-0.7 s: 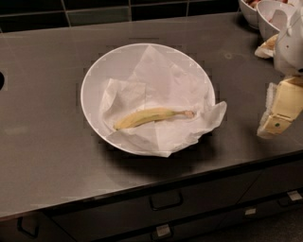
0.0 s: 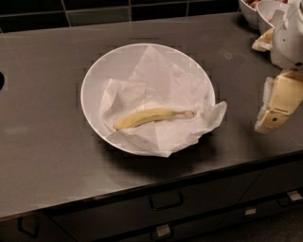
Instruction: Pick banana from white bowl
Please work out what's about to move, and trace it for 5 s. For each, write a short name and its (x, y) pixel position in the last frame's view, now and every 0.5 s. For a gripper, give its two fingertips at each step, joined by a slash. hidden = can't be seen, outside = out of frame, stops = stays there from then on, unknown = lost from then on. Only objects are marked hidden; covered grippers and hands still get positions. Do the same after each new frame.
robot gripper: (259, 130)/(254, 47) (233, 112)/(219, 33) (216, 106)/(198, 31) (204, 107)/(185, 35) (194, 110)/(177, 47) (184, 113)/(172, 64) (174, 116)/(168, 80) (175, 120)/(169, 86) (176, 122)/(169, 89) (175, 125)/(169, 91) (170, 127)/(165, 95)

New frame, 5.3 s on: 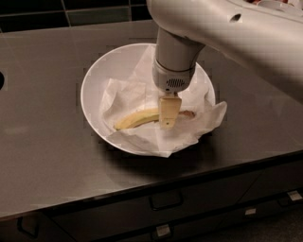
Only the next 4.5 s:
yellow banana: (150, 116) (150, 116) (150, 117) (151, 118) (151, 118) (151, 118) (152, 117) (152, 113) (152, 106) (152, 103)
robot gripper: (166, 128)/(162, 98) (162, 125)/(159, 100) (159, 126)/(155, 103) (156, 125)/(153, 105) (156, 124)/(153, 107) (156, 122)/(153, 109) (158, 119)/(154, 108) (159, 114)/(155, 102) (160, 106)/(155, 91) (160, 102)/(156, 85)

